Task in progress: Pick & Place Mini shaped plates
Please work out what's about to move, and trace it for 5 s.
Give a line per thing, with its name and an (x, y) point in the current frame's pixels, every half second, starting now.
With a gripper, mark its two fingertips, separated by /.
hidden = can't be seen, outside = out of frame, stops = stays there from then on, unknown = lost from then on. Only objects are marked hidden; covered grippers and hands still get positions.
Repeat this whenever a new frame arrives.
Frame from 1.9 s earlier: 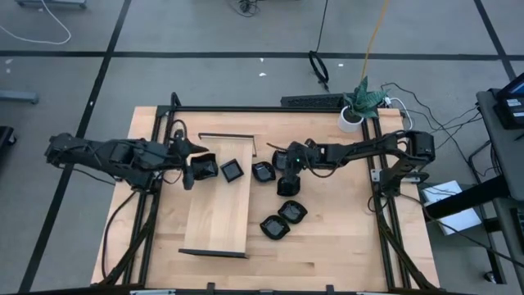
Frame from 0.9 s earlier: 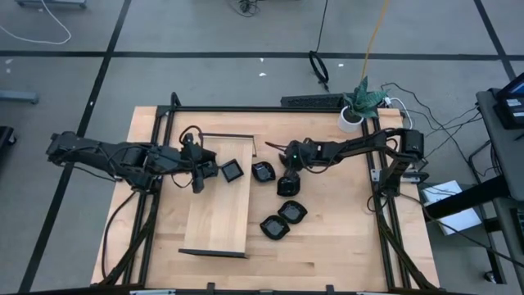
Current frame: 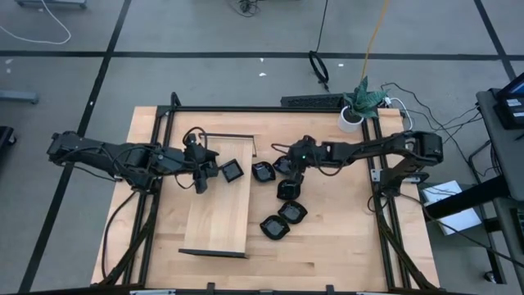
black leaf-shaped mini plate: (285, 165) (285, 167) (285, 167) (285, 167) (286, 168) (286, 169) (283, 159) (278, 145) (276, 140) stops
robot's left gripper: (220, 154)/(224, 167) (221, 153)/(224, 166) (221, 154)/(224, 166) (221, 154)/(224, 166) (221, 154)/(224, 166) (221, 154)/(224, 166) (221, 153)/(224, 166) (227, 157)/(230, 170) (261, 154)/(264, 168) (262, 131)/(268, 142) (266, 137)/(271, 149)
robot's right gripper: (288, 161)/(290, 156) (285, 163)/(287, 157) (287, 158)/(287, 158) (288, 162)/(291, 155) (292, 165)/(295, 159) (291, 162)/(291, 162) (282, 155)/(282, 155) (284, 145)/(284, 145) (291, 131)/(291, 131) stops

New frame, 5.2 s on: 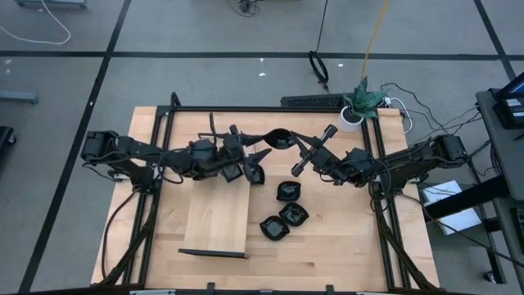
black leaf-shaped mini plate: (278, 138) (272, 142) (265, 145) (259, 148) (229, 198) (217, 221) stops
robot's left gripper: (266, 137)/(271, 148) (266, 132)/(268, 136) (266, 132)/(266, 133) (249, 138)/(249, 138) (217, 182)/(217, 182) (215, 210)/(215, 210) (220, 195)/(222, 202) (208, 154)/(214, 168) stops
robot's right gripper: (291, 132)/(291, 132) (291, 133)/(291, 133) (287, 137)/(287, 137) (291, 143)/(298, 135) (293, 146)/(302, 138) (291, 149)/(299, 140) (290, 151)/(298, 142) (271, 169)/(276, 160) (260, 173)/(265, 166) (260, 175)/(263, 170) (263, 173)/(263, 173)

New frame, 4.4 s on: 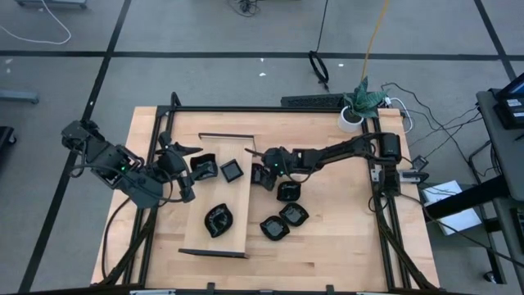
black leaf-shaped mini plate: (253, 174) (260, 179) (266, 166) (267, 152) (275, 141) (285, 137) (284, 135) (280, 135) (279, 135) (272, 137) (252, 157)
robot's left gripper: (205, 149)/(211, 164) (206, 150)/(212, 166) (206, 151)/(212, 166) (215, 154)/(222, 169) (240, 162)/(246, 177) (264, 145)/(266, 159) (261, 125)/(262, 136) (265, 134)/(267, 146) (272, 129)/(276, 140) (272, 132)/(272, 133) (239, 146)/(239, 146)
robot's right gripper: (260, 174)/(264, 168) (263, 173)/(263, 173) (267, 163)/(267, 163) (279, 145)/(279, 145) (286, 134)/(286, 134) (297, 134)/(297, 134) (297, 130)/(297, 130) (293, 128)/(293, 128) (292, 129)/(292, 129) (288, 133)/(288, 133) (289, 149)/(297, 141)

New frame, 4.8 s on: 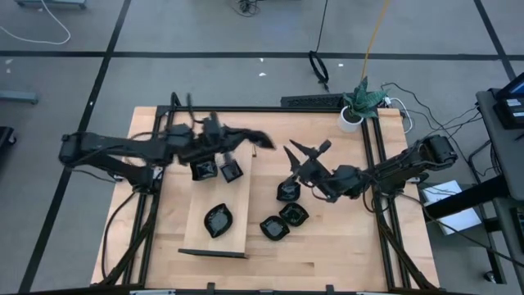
black leaf-shaped mini plate: (261, 139) (238, 183) (218, 219) (217, 223) stops
black leaf-shaped mini plate: (288, 191) (288, 191) (288, 191) (288, 191) (288, 191) (289, 190) (289, 188) (290, 187) (290, 189) (289, 194) (284, 179)
robot's left gripper: (253, 130)/(253, 130) (219, 187)/(219, 187) (211, 205)/(211, 205) (212, 207)/(212, 207) (212, 203)/(213, 209) (205, 163)/(210, 177) (211, 177)/(211, 190) (212, 171)/(213, 182) stops
robot's right gripper: (285, 145)/(290, 140) (290, 151)/(301, 142) (290, 154)/(300, 146) (290, 154)/(299, 146) (290, 154)/(299, 146) (288, 159)/(297, 150) (283, 185)/(286, 174) (290, 183)/(292, 174) (291, 185)/(292, 176) (291, 187)/(291, 185) (289, 171)/(289, 171)

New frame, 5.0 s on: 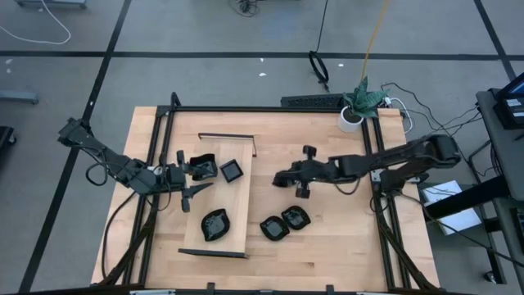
black leaf-shaped mini plate: (284, 179) (285, 164) (284, 157) (281, 159) (274, 165) (262, 171) (224, 215) (213, 229) (213, 231) stops
robot's left gripper: (212, 172)/(214, 183) (221, 172)/(222, 183) (263, 158)/(268, 172) (269, 152)/(275, 166) (271, 156)/(273, 160) (259, 152)/(259, 152) (220, 208)/(220, 208) (211, 216)/(211, 216) (212, 213)/(212, 215) (213, 210)/(212, 218) (210, 187)/(210, 196)
robot's right gripper: (289, 171)/(289, 171) (298, 149)/(298, 149) (293, 159)/(293, 159) (294, 155)/(294, 155) (293, 159)/(293, 159) (288, 176)/(293, 167) stops

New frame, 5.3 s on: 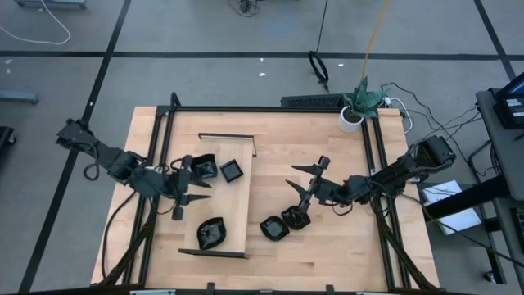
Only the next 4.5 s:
black leaf-shaped mini plate: (296, 217) (296, 217) (296, 217) (296, 217) (295, 218) (292, 206) (285, 172) (269, 157) (268, 155) (261, 153)
robot's left gripper: (213, 188)/(212, 197) (192, 148)/(192, 157) (196, 136)/(200, 143) (209, 142)/(213, 150) (209, 142)/(213, 150) (209, 142)/(213, 150) (218, 158)/(219, 166) (243, 158)/(246, 166) (258, 153)/(261, 161) (258, 148)/(258, 150)
robot's right gripper: (286, 179)/(291, 167) (279, 183)/(282, 170) (296, 206)/(297, 195) (295, 214)/(297, 204) (295, 210)/(295, 208) (292, 208)/(292, 208) (295, 167)/(295, 167) (281, 154)/(281, 154) stops

